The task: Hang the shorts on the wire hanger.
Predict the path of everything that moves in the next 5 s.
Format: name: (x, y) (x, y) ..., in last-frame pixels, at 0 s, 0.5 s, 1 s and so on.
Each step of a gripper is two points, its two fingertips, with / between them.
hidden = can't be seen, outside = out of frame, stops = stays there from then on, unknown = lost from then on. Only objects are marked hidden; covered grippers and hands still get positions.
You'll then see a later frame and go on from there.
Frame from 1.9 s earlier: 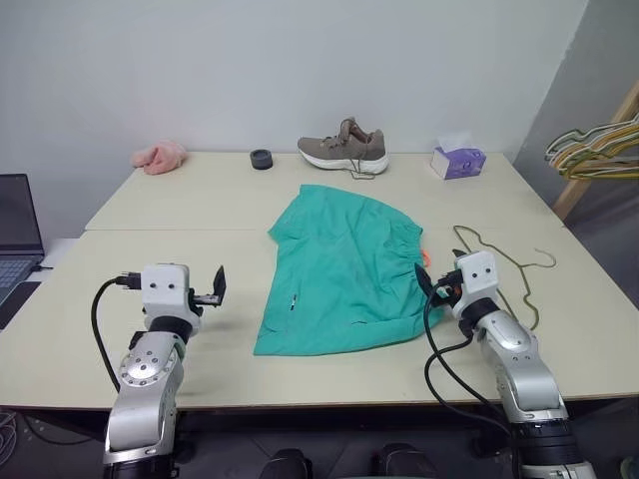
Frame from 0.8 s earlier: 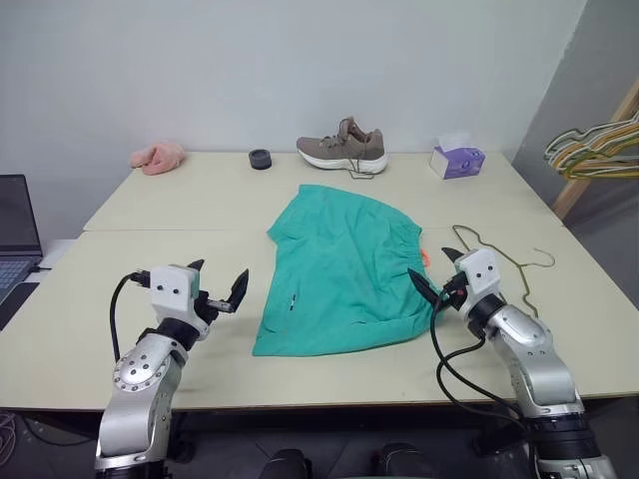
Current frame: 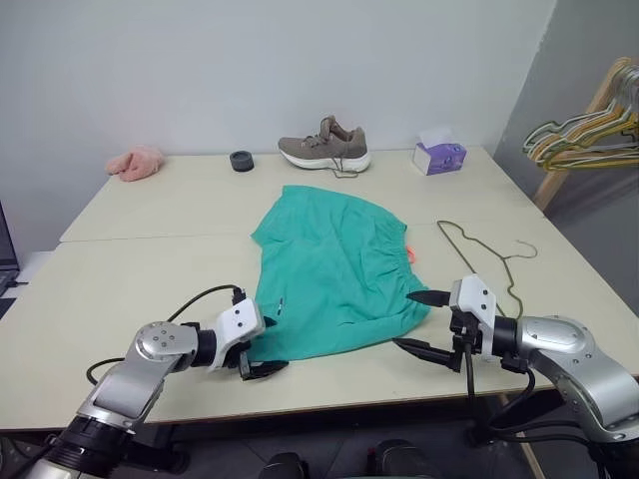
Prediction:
green shorts: (333, 274) (329, 268) (325, 266) (320, 289) (322, 319) (324, 333) (330, 329) (321, 342) (311, 352) stops
olive green wire hanger: (488, 263) (482, 262) (479, 261) (479, 260) (480, 261) (481, 261) (487, 264) (473, 258) (467, 254) (480, 254) (432, 256)
left gripper: (277, 322)/(290, 363) (272, 314)/(279, 332) (271, 315)/(274, 321) (260, 367)/(262, 371) (252, 419)/(256, 423) (254, 408)/(254, 436) (265, 305)/(275, 347) (287, 263)/(299, 307) (296, 258)/(308, 304) (293, 258)/(305, 302) (281, 263)/(294, 300)
right gripper: (391, 340)/(405, 295) (404, 332)/(412, 287) (398, 315)/(397, 289) (403, 334)/(403, 325) (411, 370)/(411, 362) (416, 408)/(404, 373) (419, 320)/(428, 284) (458, 278)/(484, 258) (478, 279)/(499, 268) (483, 283)/(493, 276) (453, 278)/(455, 275)

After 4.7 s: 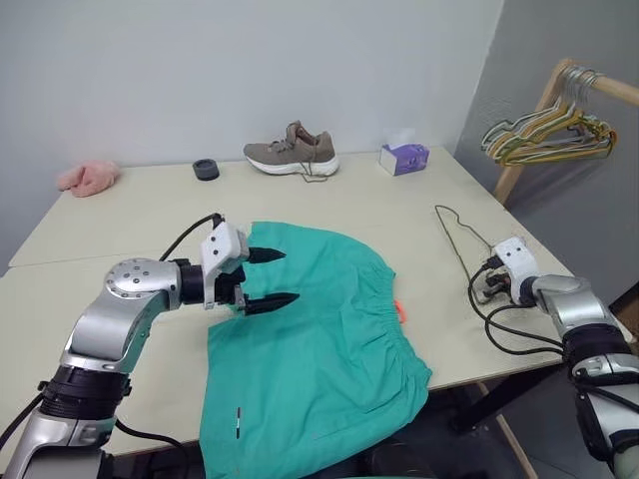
olive green wire hanger: (478, 252) (401, 259) (323, 265) (318, 268) (322, 287) (332, 295) (341, 292) (349, 283) (356, 273) (398, 281) (457, 321)
left gripper: (287, 254)/(300, 295) (278, 268)/(290, 302) (269, 281)/(280, 309) (275, 308)/(278, 312) (275, 305)/(277, 310) (288, 312)/(290, 316) (295, 309)/(297, 314) (287, 297)/(291, 308) (280, 285)/(285, 301) (258, 266)/(268, 287) (262, 274)/(276, 308)
right gripper: (483, 282)/(487, 278) (432, 275)/(434, 272) (381, 268)/(381, 265) (375, 269)/(375, 266) (385, 301)/(381, 267) (390, 320)/(393, 276) (367, 342)/(372, 303) (377, 335)/(381, 312) (386, 329)/(389, 321) (414, 342)/(416, 339) (461, 388)/(463, 384)

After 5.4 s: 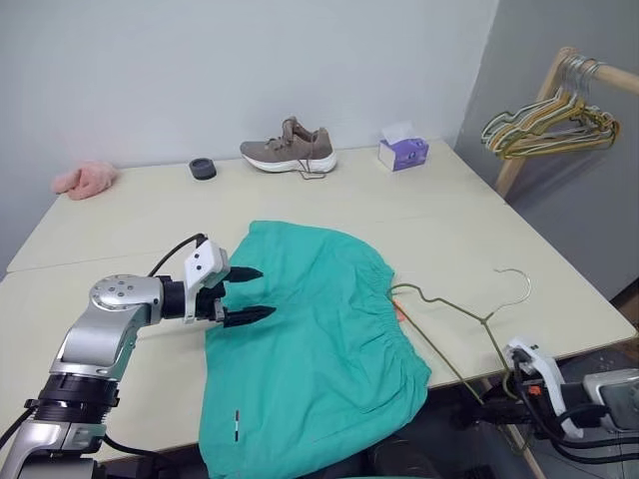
green shorts: (310, 353) (307, 352) (305, 351) (301, 349) (301, 349) (301, 349) (300, 349) (299, 348) (297, 346) (295, 352) (292, 357)
olive green wire hanger: (469, 343) (461, 336) (454, 328) (443, 316) (445, 308) (446, 300) (430, 302) (408, 288) (390, 269) (366, 273) (343, 277)
left gripper: (264, 274)/(277, 308) (265, 274)/(278, 308) (266, 274)/(279, 308) (268, 272)/(282, 306) (259, 263)/(274, 295) (249, 254)/(267, 283) (248, 253)/(266, 282) (247, 255)/(266, 282) (246, 246)/(267, 272) (260, 253)/(276, 282) (273, 261)/(285, 292)
right gripper: (473, 412)/(475, 408) (466, 403)/(468, 399) (458, 394)/(460, 390) (447, 380)/(449, 377) (449, 370)/(451, 367) (450, 360)/(452, 357) (438, 366)/(440, 363) (412, 347)/(414, 344) (399, 322)/(401, 319) (391, 316)/(393, 313) (383, 311)/(385, 307)

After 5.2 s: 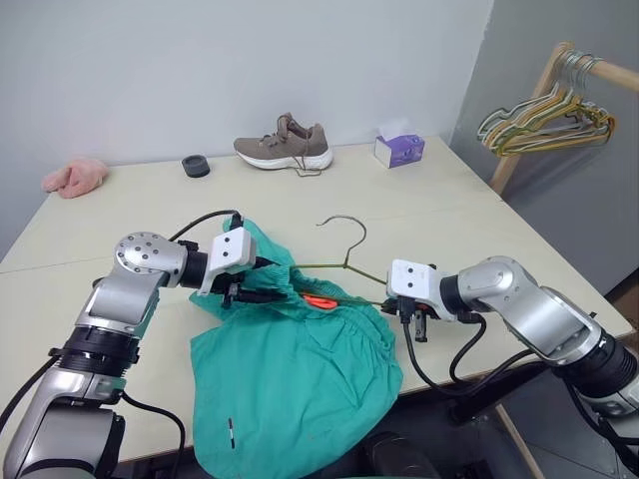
green shorts: (292, 359) (289, 359) (286, 359) (286, 358) (293, 354) (321, 341) (321, 341) (325, 343) (329, 345) (333, 348) (334, 347)
olive green wire hanger: (333, 278) (329, 269) (325, 255) (325, 247) (325, 241) (315, 246) (310, 258) (316, 268) (324, 278) (332, 283) (340, 284)
left gripper: (279, 263)/(289, 296) (277, 274)/(285, 292) (278, 283)/(281, 290) (280, 282)/(282, 286) (279, 280)/(281, 283) (265, 289)/(267, 292) (258, 291)/(260, 294) (264, 297)/(266, 300) (273, 304)/(275, 307) (281, 308)/(283, 311) (278, 303)/(282, 308)
right gripper: (380, 308)/(381, 304) (397, 315)/(401, 296) (419, 325)/(426, 287) (388, 346)/(396, 323) (375, 336)/(378, 334) (397, 280)/(399, 277) (396, 282)/(398, 279) (389, 288)/(394, 274) (380, 295)/(389, 266) (384, 307)/(392, 271) (381, 309)/(387, 284)

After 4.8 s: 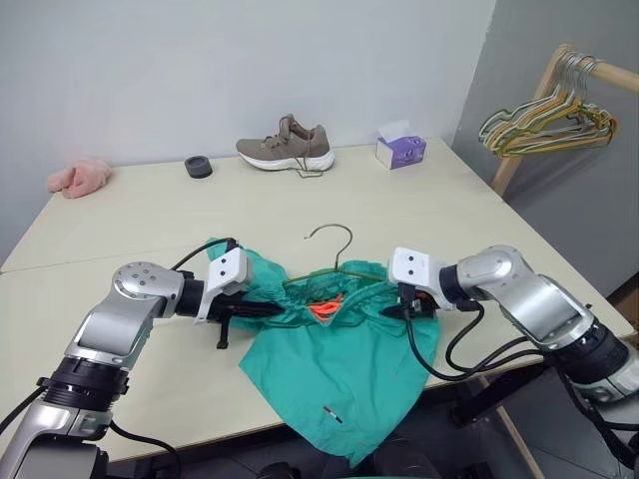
green shorts: (333, 348) (336, 342) (338, 335) (391, 320) (521, 286) (589, 282) (595, 285) (595, 285) (594, 285) (602, 289) (587, 291)
olive green wire hanger: (334, 284) (355, 280) (380, 272) (463, 262) (612, 244) hidden hidden hidden hidden hidden hidden
left gripper: (284, 308)/(286, 311) (264, 284)/(273, 294) (241, 251)/(258, 271) (297, 240)/(309, 279) (366, 225)/(376, 268) (412, 220)/(421, 271) (444, 214)/(448, 272) (459, 224)/(461, 281) (463, 224)/(465, 280) (462, 225)/(465, 280) (415, 202)/(431, 250)
right gripper: (379, 313)/(386, 278) (390, 312)/(395, 293) (406, 317)/(409, 309) (464, 309)/(466, 305) (569, 278)/(572, 274) outside outside outside outside outside (595, 132)/(637, 130)

